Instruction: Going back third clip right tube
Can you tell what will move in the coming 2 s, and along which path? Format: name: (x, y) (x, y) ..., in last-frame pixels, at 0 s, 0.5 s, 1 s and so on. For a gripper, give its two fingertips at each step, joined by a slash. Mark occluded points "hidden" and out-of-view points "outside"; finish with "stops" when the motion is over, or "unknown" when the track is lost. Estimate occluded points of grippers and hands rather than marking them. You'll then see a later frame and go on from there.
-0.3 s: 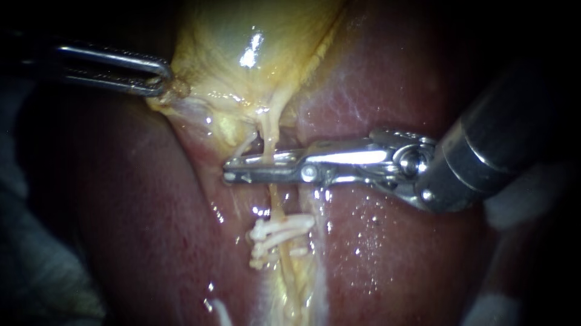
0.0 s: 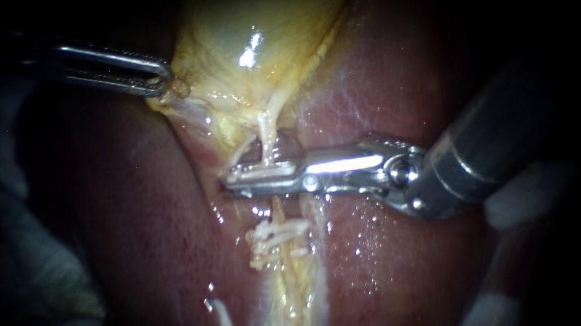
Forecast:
white surgical clip: (262, 173) (265, 170) (266, 168) (273, 169) (284, 171)
yellow-green gallbladder: (247, 56) (247, 56) (247, 56) (256, 58) (270, 60)
thin yellowish tube: (274, 186) (277, 186) (279, 186) (285, 187) (293, 190)
left gripper: (172, 72)/(163, 89) (170, 72)/(162, 89) (170, 73)/(162, 90) (185, 80)/(177, 96) (209, 90)/(200, 105)
right gripper: (222, 181)/(226, 189) (265, 171)/(265, 199) (312, 163)/(311, 210) (351, 159)/(354, 219) (361, 157)/(366, 218)

